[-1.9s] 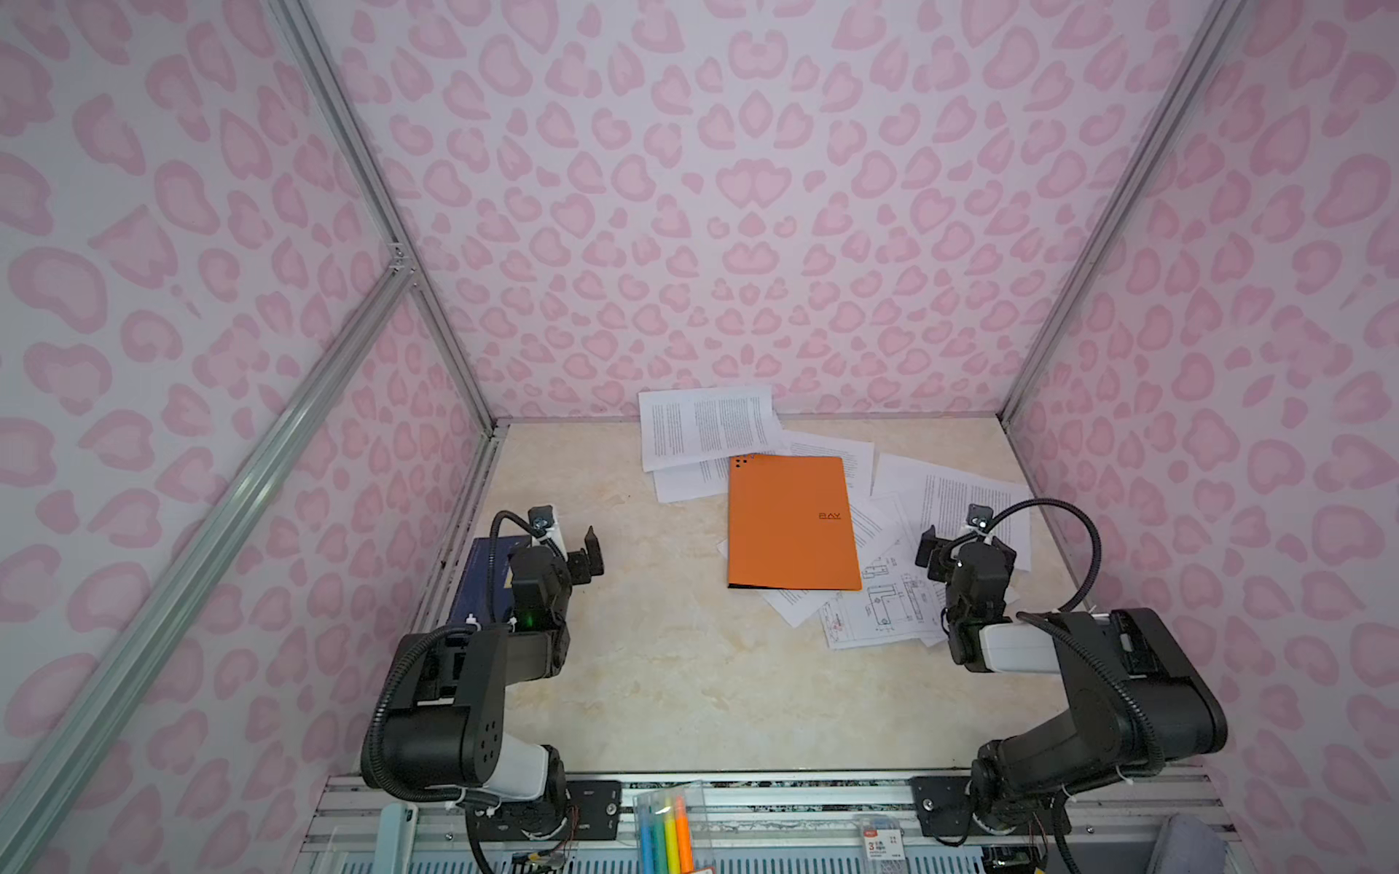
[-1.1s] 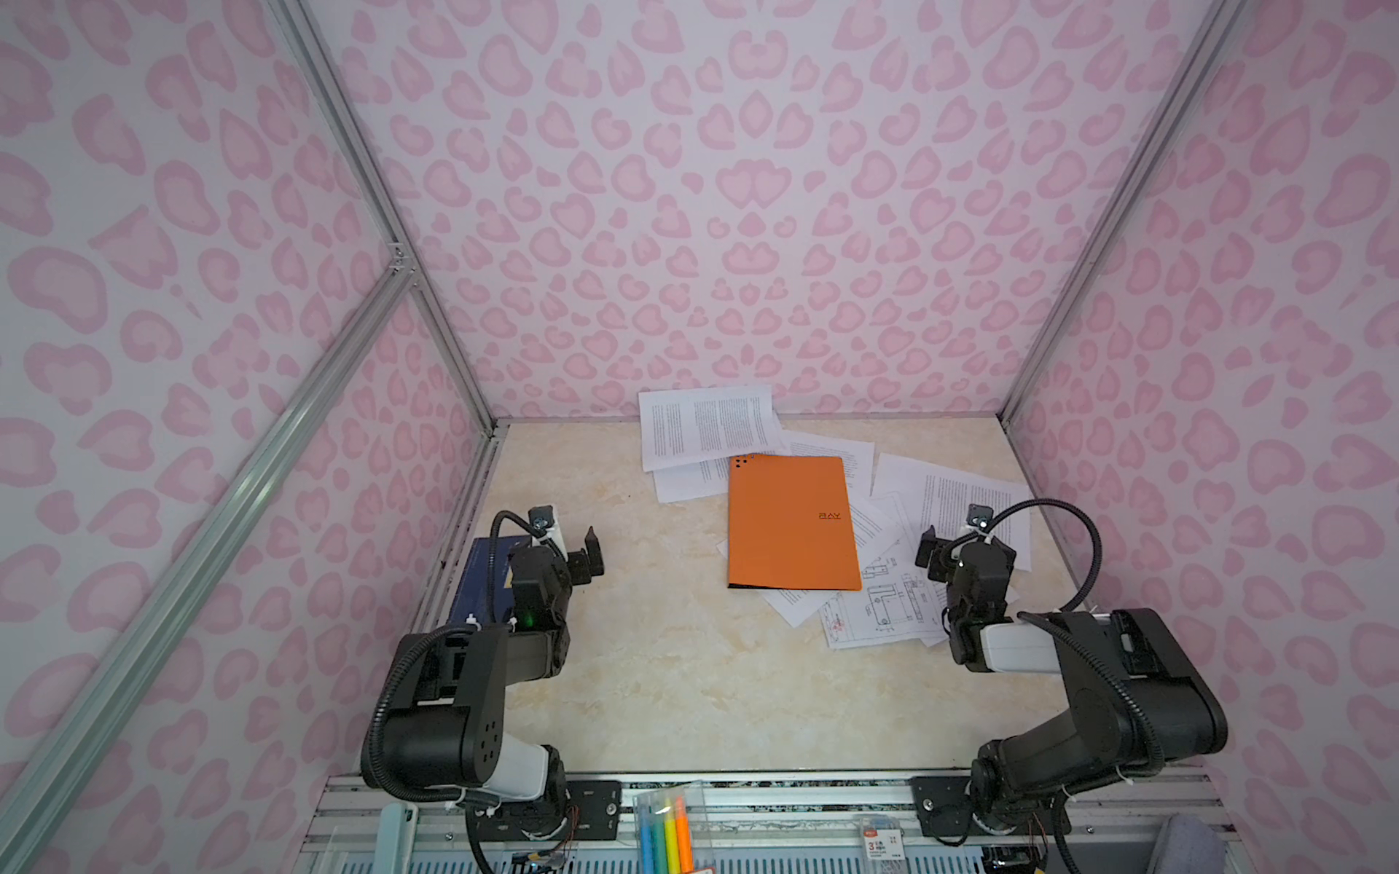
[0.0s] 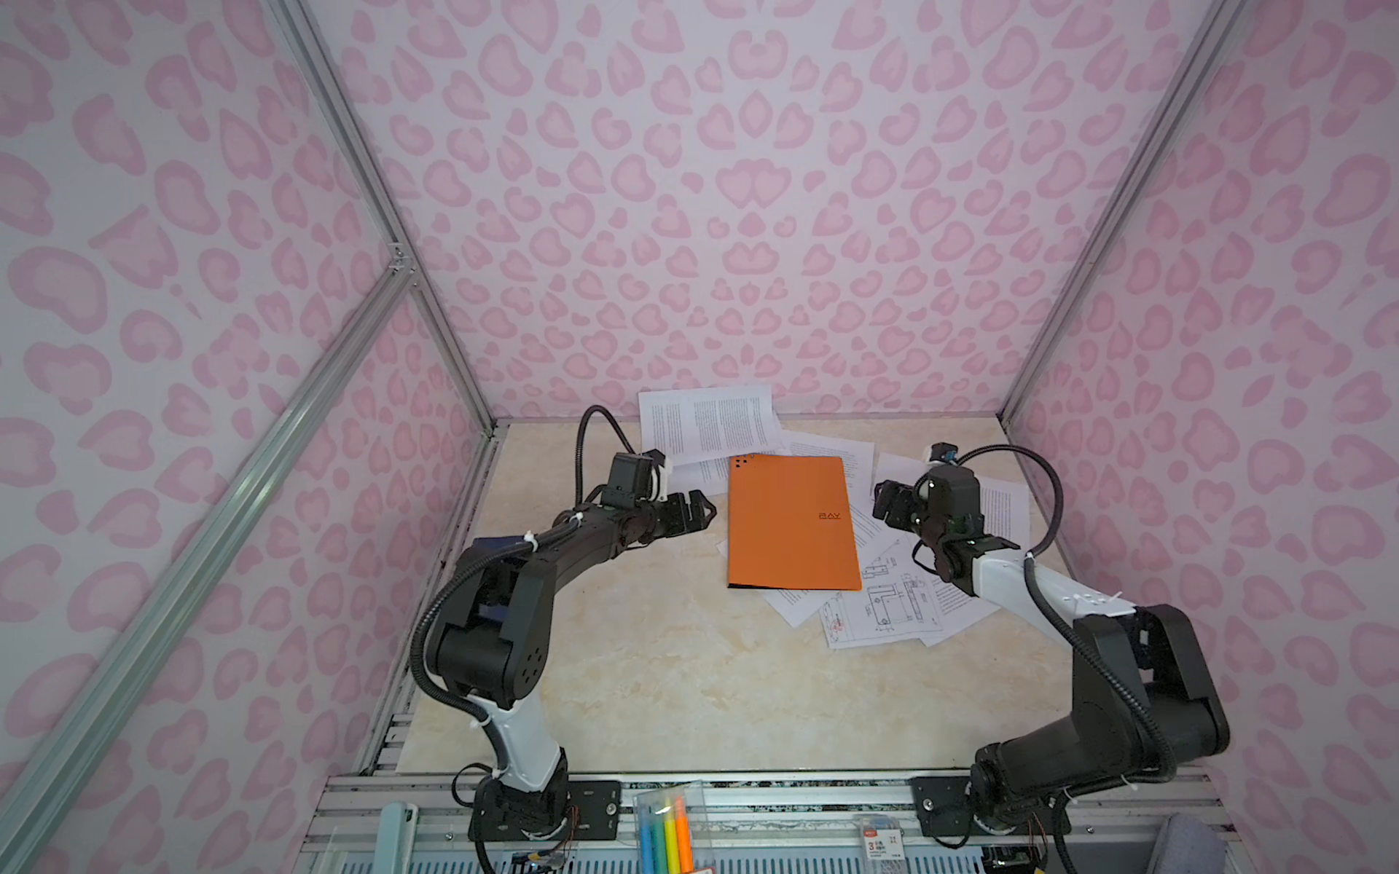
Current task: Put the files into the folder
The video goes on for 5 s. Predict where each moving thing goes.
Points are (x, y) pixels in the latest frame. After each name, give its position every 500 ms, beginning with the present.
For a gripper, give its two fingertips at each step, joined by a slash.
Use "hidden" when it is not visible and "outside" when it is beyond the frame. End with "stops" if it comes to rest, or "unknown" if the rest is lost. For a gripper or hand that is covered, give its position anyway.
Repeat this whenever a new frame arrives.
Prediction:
orange folder with black interior: (791, 522) (791, 522) (791, 522) (787, 513) (777, 518) (764, 534) (751, 549) (754, 555) (746, 566) (718, 588) (701, 602)
robot's left gripper: (673, 519)/(714, 508) (716, 544)/(751, 532) (724, 543)/(754, 531) (732, 534)/(754, 522) (725, 536)/(746, 526) (704, 593)/(727, 583) (708, 597)/(730, 588) (665, 572)/(707, 557) (607, 544)/(659, 528) (543, 505)/(602, 483) (580, 556)/(629, 534)
robot's right gripper: (880, 486)/(922, 497) (829, 512)/(859, 520) (824, 516)/(853, 524) (823, 503)/(844, 514) (812, 511)/(830, 521) (792, 537)/(803, 551) (782, 547)/(788, 561) (785, 547)/(785, 548) (774, 556)/(786, 559) (629, 547)/(651, 545) (682, 570)/(699, 568)

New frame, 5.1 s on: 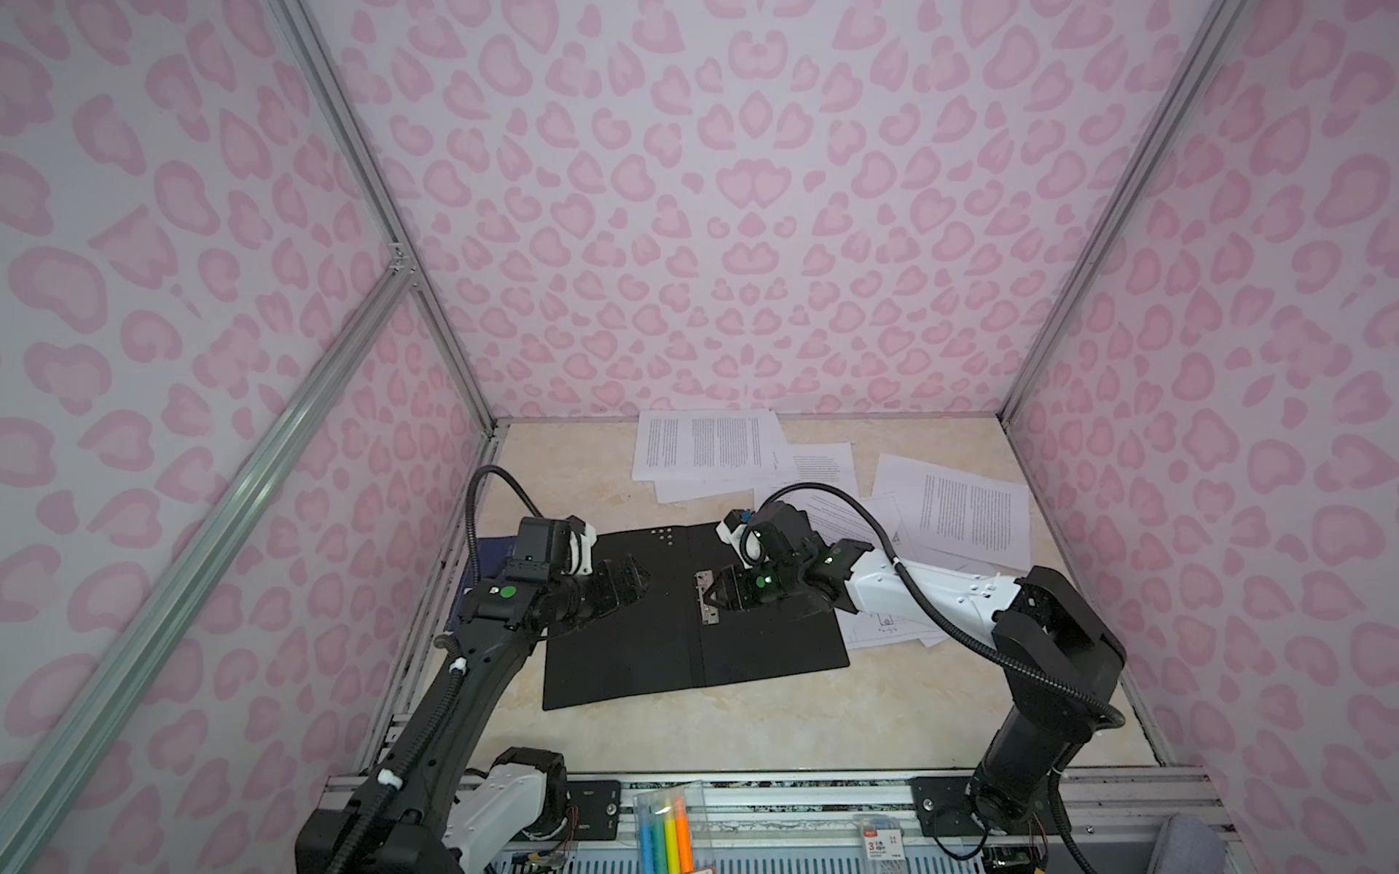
robot's left gripper: (606, 601)/(652, 577) (614, 639)/(660, 615) (602, 646)/(649, 620) (601, 642)/(648, 616) (601, 637)/(647, 609) (602, 635)/(648, 607) (631, 620)/(679, 601) (729, 596)/(780, 597) (798, 580)/(847, 580) stops
robot's right gripper: (704, 597)/(719, 594) (707, 615)/(719, 614) (700, 619)/(708, 618) (702, 620)/(703, 620) (708, 614)/(709, 614) (717, 606)/(723, 607) (772, 579)/(793, 584) (874, 552)/(900, 569) (877, 545)/(900, 563) (867, 531)/(884, 549) (850, 543)/(862, 559)

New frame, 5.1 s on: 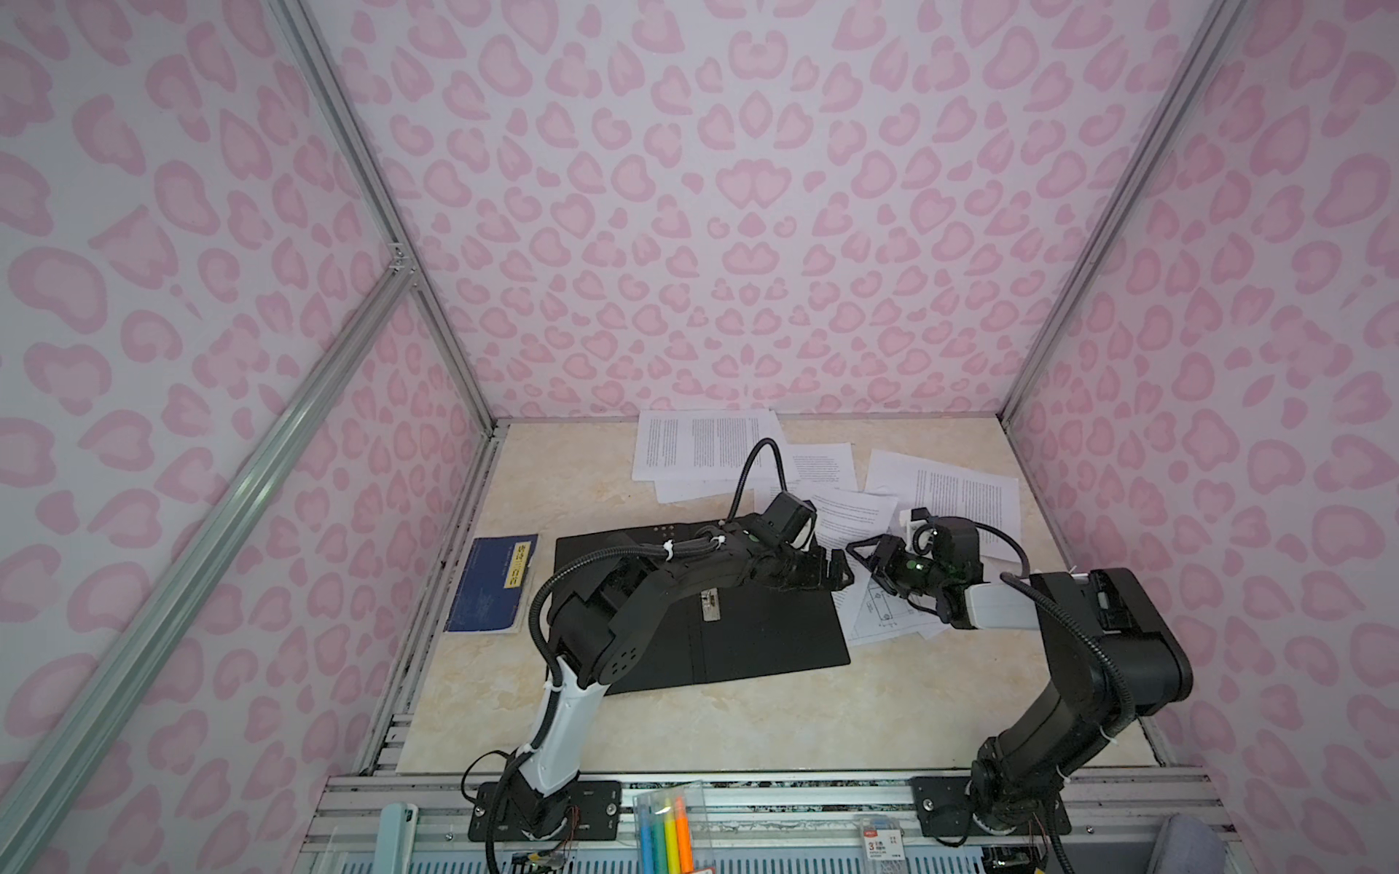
printed text sheet: (833, 546) (837, 546) (841, 540) (856, 528) (878, 516) (842, 509) (792, 544) (769, 579) stops
robot's left gripper: (805, 585)/(851, 585) (806, 582)/(852, 580) (810, 556)/(859, 558) (780, 511)/(827, 536) (716, 524)/(770, 540) (591, 583)/(651, 600) (560, 604)/(623, 614) stops
robot's right gripper: (849, 546)/(859, 560) (851, 568)/(857, 577) (858, 556)/(859, 557) (868, 540)/(869, 540) (907, 523)/(908, 523) (825, 494)/(826, 494) (810, 520)/(811, 521) (809, 572)/(810, 572) stops

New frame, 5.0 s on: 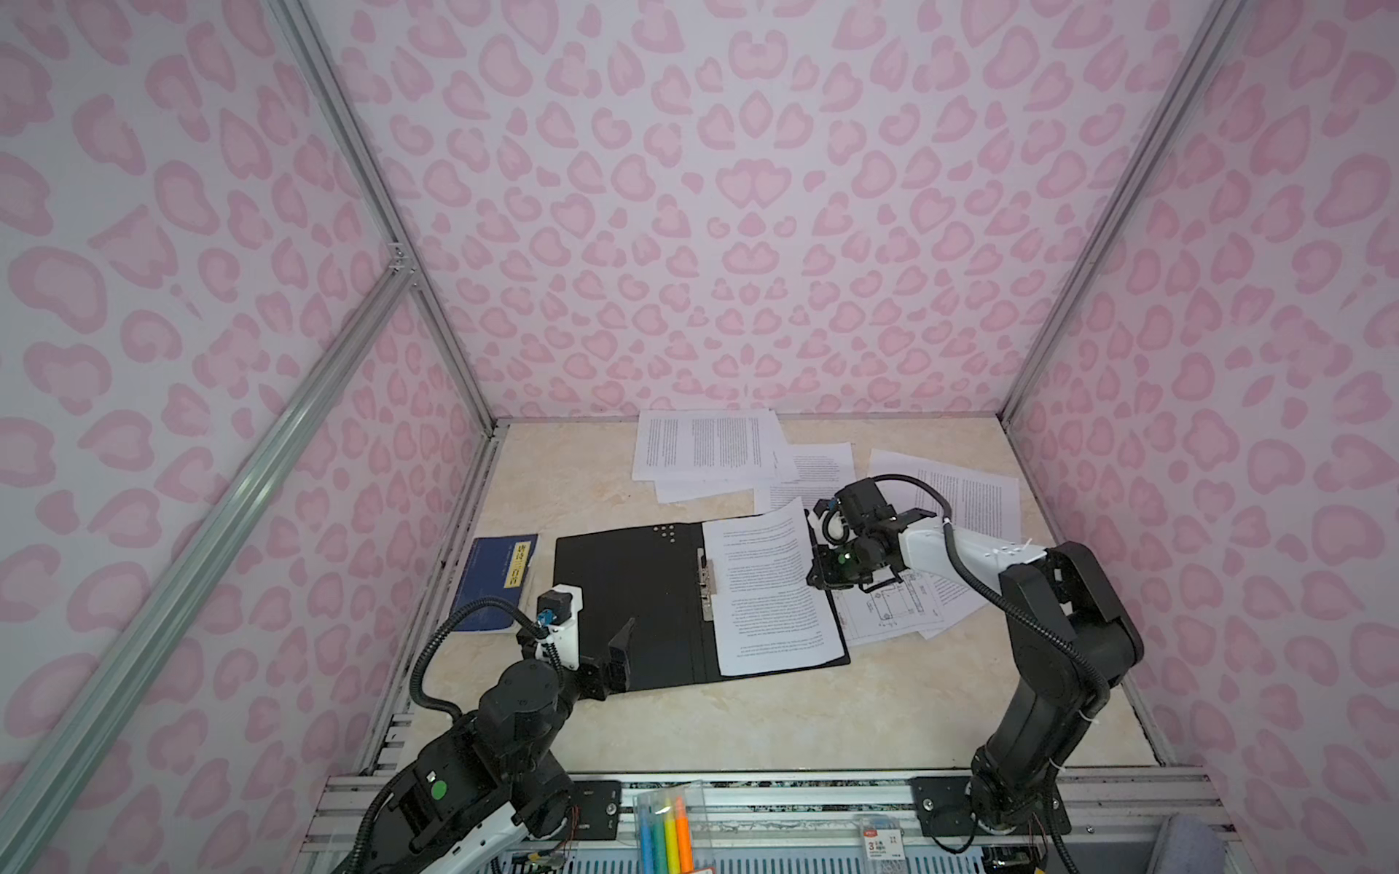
robot's left gripper: (571, 608)/(632, 620) (571, 608)/(632, 620) (570, 607)/(632, 619) (570, 607)/(632, 619) (572, 608)/(634, 620) (603, 610)/(661, 629) (618, 614)/(673, 637) (654, 587)/(707, 617) stops
robot's right gripper: (807, 581)/(808, 581) (805, 583)/(806, 583) (802, 584)/(804, 584) (796, 584)/(817, 583) (865, 534)/(898, 545) (858, 464)/(883, 476) (842, 449)/(866, 460) (827, 447)/(845, 459) (822, 465)/(837, 477) (822, 473)/(836, 483) (833, 482)/(835, 483)

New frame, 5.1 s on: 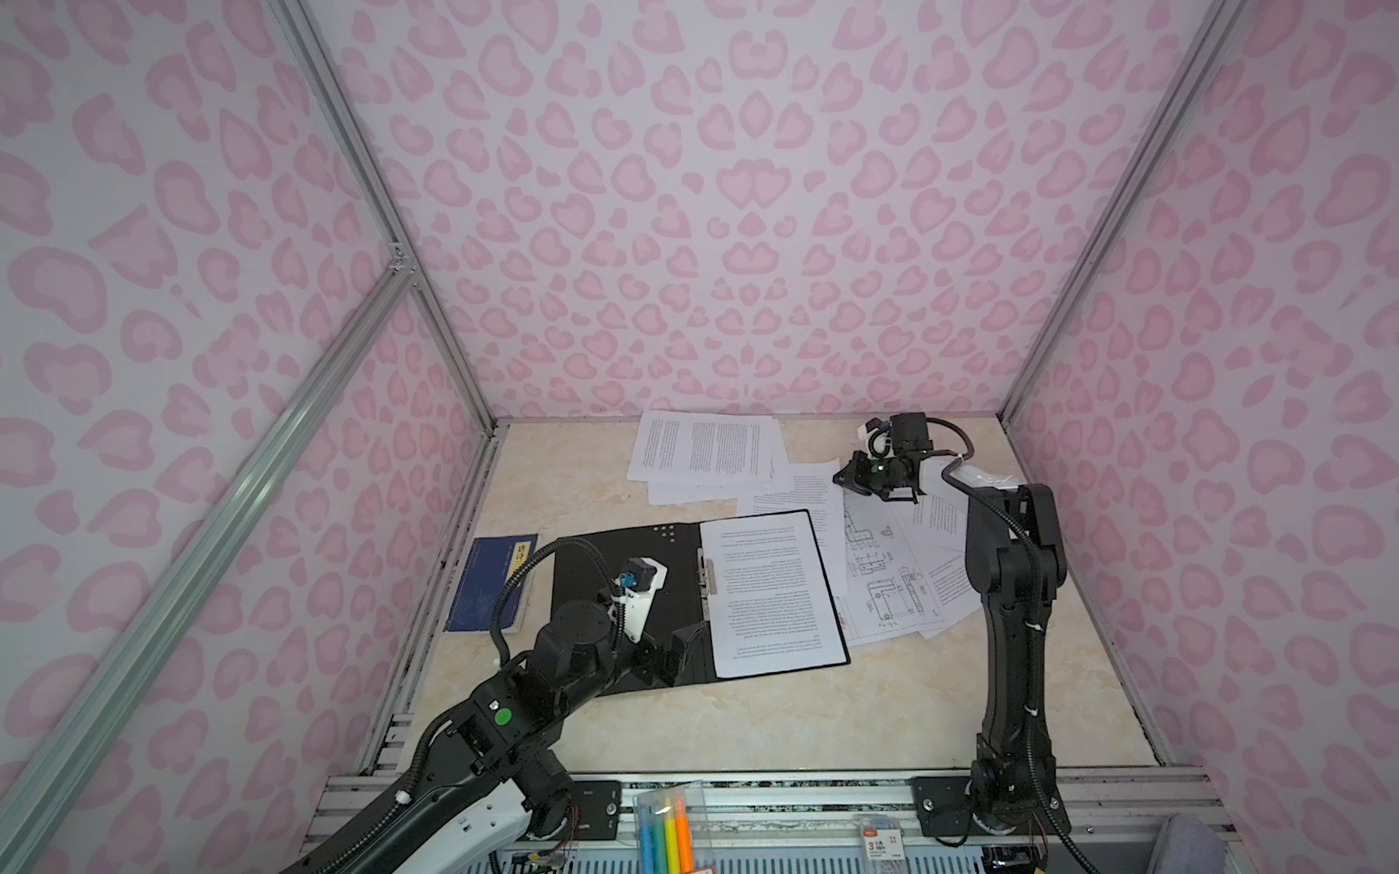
printed text sheet: (794, 520) (808, 508) (823, 495) (828, 498) (791, 560) (785, 592) (792, 596) (787, 590) (783, 588) (777, 587) (772, 583)
robot's left gripper: (652, 590)/(703, 623) (642, 590)/(695, 616) (635, 565)/(683, 565) (582, 570)/(638, 569) (580, 579)/(636, 582) (579, 595)/(634, 598) (581, 596)/(635, 599) stops
robot's right gripper: (833, 478)/(833, 479) (870, 441)/(870, 442) (886, 421)/(887, 421) (811, 436)/(812, 436) (813, 472)/(813, 472) (820, 526)/(821, 526) (812, 527)/(813, 527) (806, 517)/(806, 517) (799, 515)/(800, 515) stops

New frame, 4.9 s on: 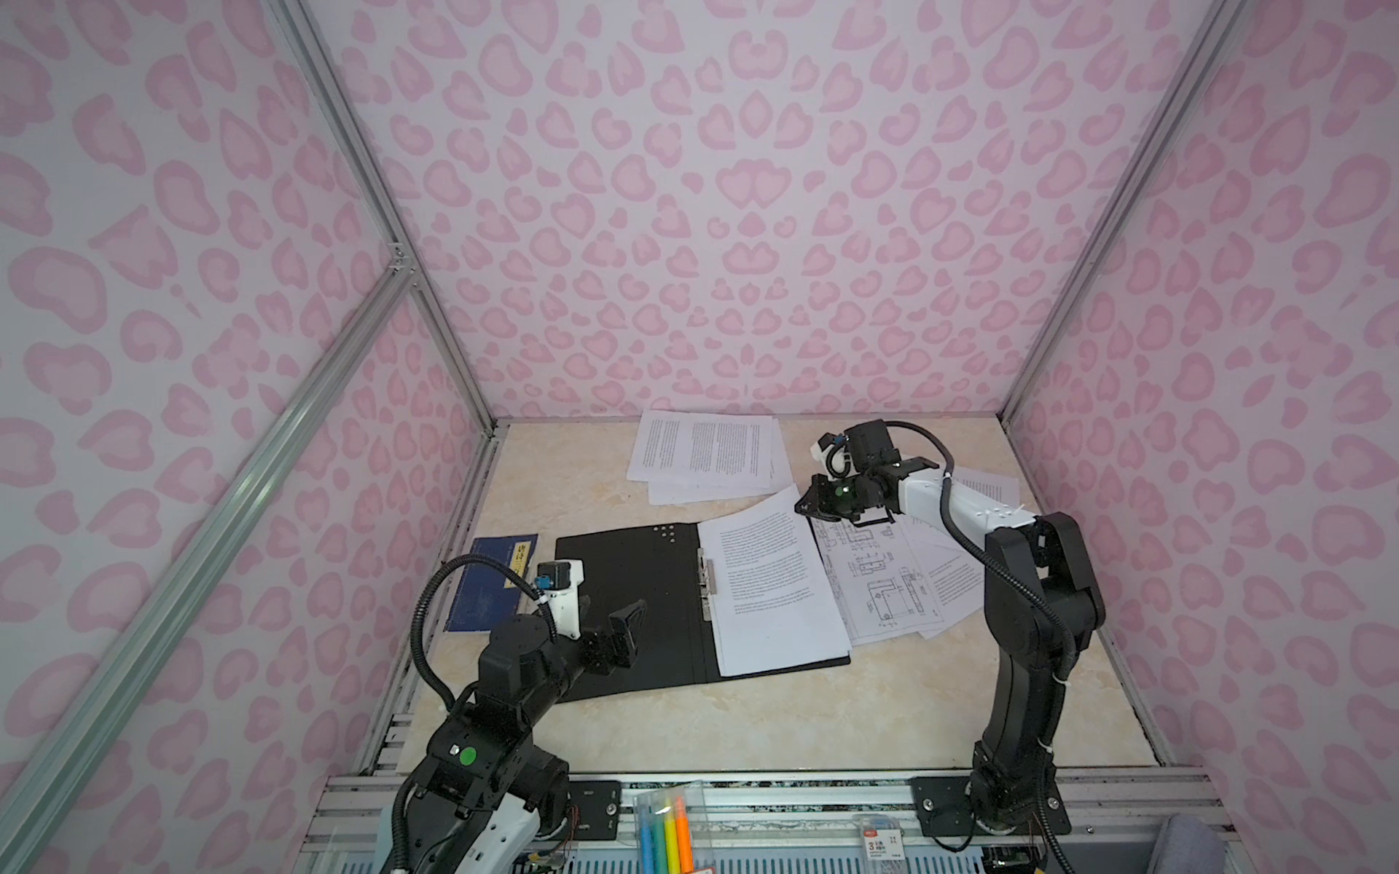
robot's left gripper: (590, 598)/(643, 603) (590, 598)/(643, 603) (590, 598)/(643, 603) (589, 598)/(643, 603) (589, 598)/(643, 603) (607, 598)/(658, 603) (752, 577)/(800, 587) (839, 553)/(879, 555) (842, 572)/(881, 572) stops
robot's right gripper: (795, 508)/(796, 508) (793, 509)/(794, 509) (792, 511)/(793, 511) (791, 516)/(793, 516) (796, 511)/(821, 517) (872, 536)/(907, 549) (901, 529)/(930, 548) (895, 521)/(917, 541) (899, 527)/(914, 550) stops

